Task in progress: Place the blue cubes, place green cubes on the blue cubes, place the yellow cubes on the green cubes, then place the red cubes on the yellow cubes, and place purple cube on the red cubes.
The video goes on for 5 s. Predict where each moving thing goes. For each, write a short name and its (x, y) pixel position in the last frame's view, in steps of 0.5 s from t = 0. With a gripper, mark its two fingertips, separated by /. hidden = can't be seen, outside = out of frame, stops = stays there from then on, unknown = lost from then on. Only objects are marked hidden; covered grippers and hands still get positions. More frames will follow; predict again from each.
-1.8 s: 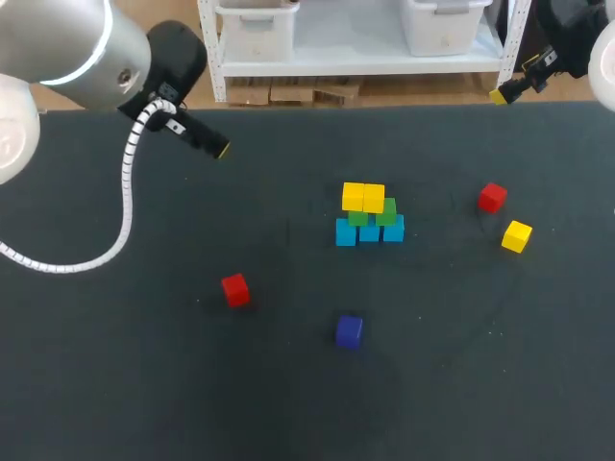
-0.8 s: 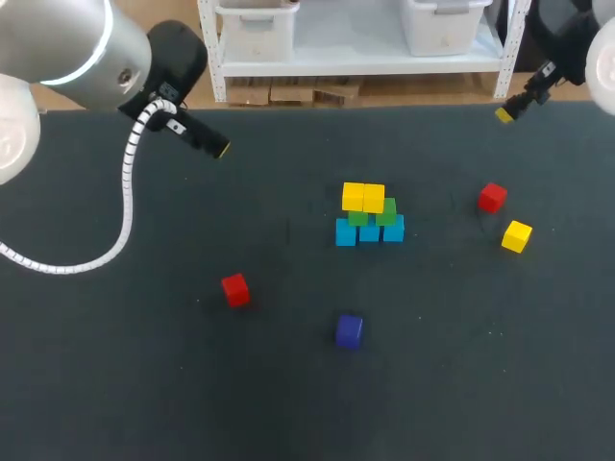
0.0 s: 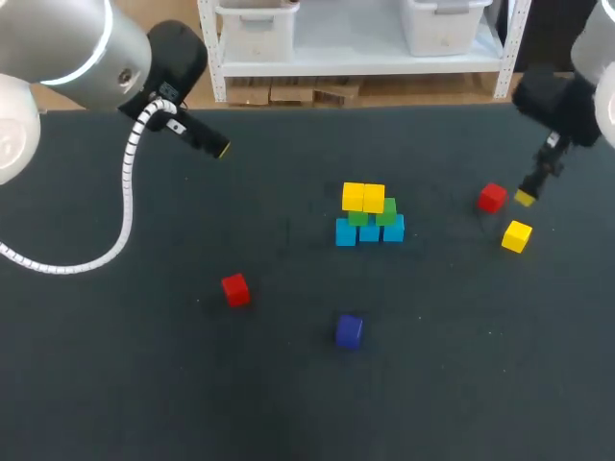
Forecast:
yellow cube: (517, 236) (517, 236) (517, 236) (517, 236) (510, 213) (500, 183) (483, 163) (455, 162) (436, 172) (422, 183) (408, 193)
robot's right gripper: (524, 200)/(545, 165) (525, 241)/(539, 206) (520, 258)/(528, 223) (514, 256)/(520, 229) (517, 247)/(519, 235) (511, 187)/(510, 172) (487, 166)/(485, 150) (454, 174)/(452, 158) (438, 182)/(437, 167) (423, 196)/(420, 180) (412, 200)/(411, 185)

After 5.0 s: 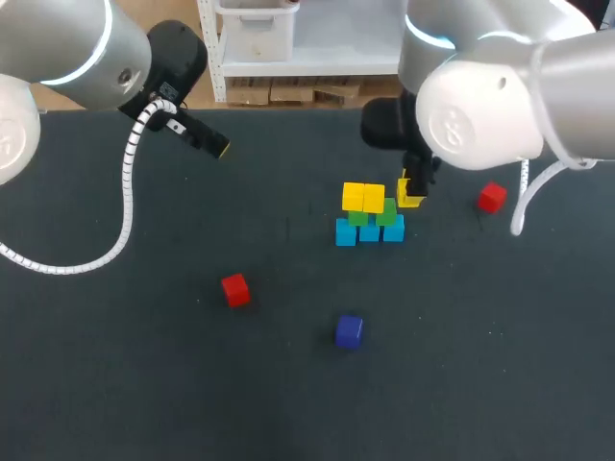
yellow cube: (408, 193) (404, 192) (399, 190) (397, 192) (396, 194) stops
robot's right gripper: (412, 200)/(411, 185) (407, 197)/(406, 183) (402, 197)/(401, 184) (400, 198)/(398, 184) (399, 203)/(397, 189) (398, 203)/(396, 189) (396, 203)/(393, 189) (396, 204)/(393, 189) (398, 213)/(392, 174) (417, 203)/(413, 163) (424, 199)/(424, 160)

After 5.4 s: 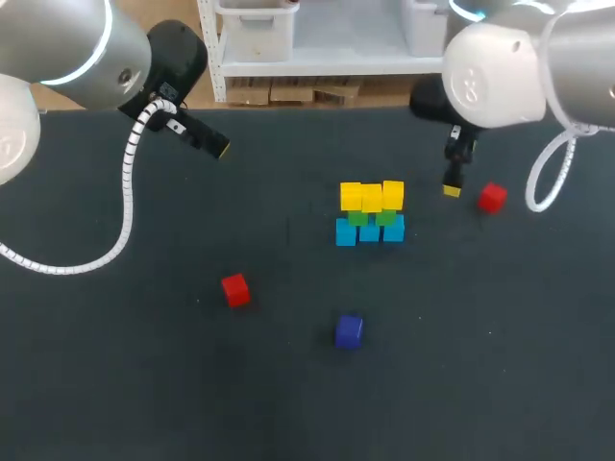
red cube: (492, 198) (492, 198) (492, 198) (492, 196) (491, 188) (483, 160) (455, 151) (424, 159) (405, 166) (398, 171) (395, 177)
robot's right gripper: (453, 193)/(465, 156) (484, 196)/(504, 165) (489, 208)/(509, 178) (493, 206)/(502, 191) (494, 195)/(500, 185) (493, 161)/(494, 148) (467, 151)/(465, 137) (433, 162)/(428, 148) (414, 167)/(407, 153) (411, 175)/(406, 162) (403, 178)/(399, 165)

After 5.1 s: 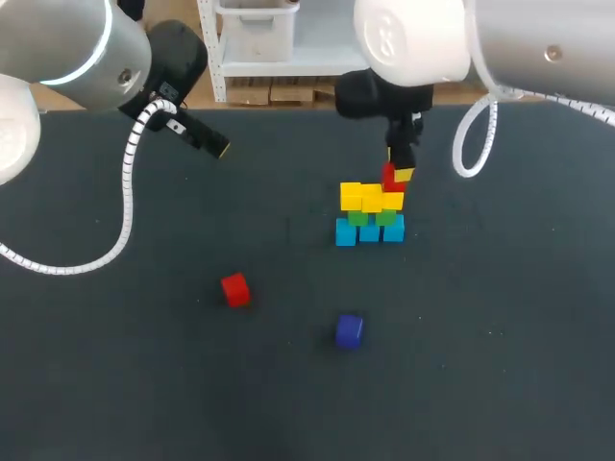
robot's right gripper: (402, 178)/(398, 166) (398, 183)/(394, 171) (395, 183)/(391, 171) (394, 182)/(390, 171) (394, 182)/(390, 170) (394, 183)/(388, 169) (393, 184)/(387, 169) (391, 185)/(386, 172) (390, 184)/(386, 172) (388, 183)/(384, 170) (388, 186)/(381, 165)

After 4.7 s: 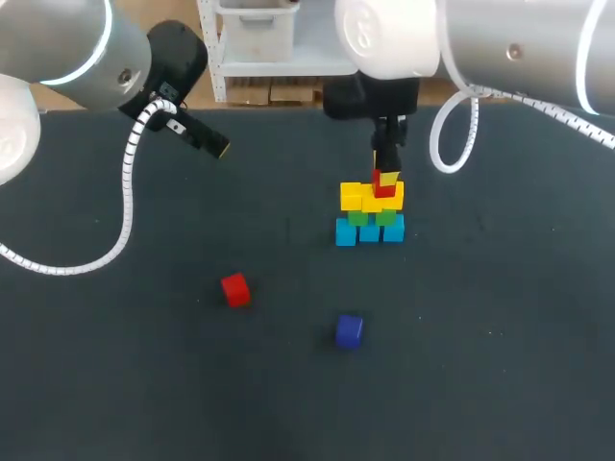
robot's right gripper: (388, 183)/(383, 169) (390, 190)/(380, 159) (391, 193)/(381, 159) (391, 195)/(381, 161) (390, 194)/(381, 163) (389, 190)/(382, 166) (388, 189)/(382, 167) (388, 188)/(382, 167) (390, 185)/(383, 151) (409, 149)/(407, 113) (446, 117)/(454, 80)

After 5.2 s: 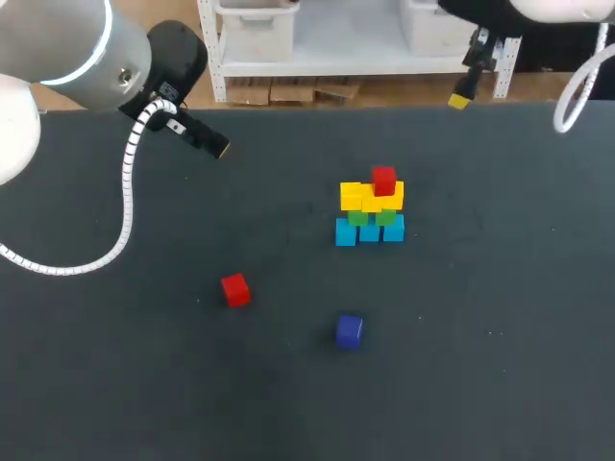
robot's left gripper: (174, 115)/(219, 148) (174, 115)/(219, 148) (174, 115)/(219, 148) (174, 115)/(219, 148) (174, 115)/(219, 148) (174, 115)/(219, 148) (174, 115)/(219, 148) (174, 115)/(219, 148) (175, 112)/(219, 146) (192, 141)/(225, 190) (199, 210)/(224, 259)
robot's right gripper: (456, 105)/(468, 68) (480, 86)/(501, 50) (499, 77)/(524, 41) (499, 79)/(525, 42) (494, 69)/(522, 35) (526, 47)/(562, 21) (540, 58)/(579, 33) (542, 64)/(581, 40) stops

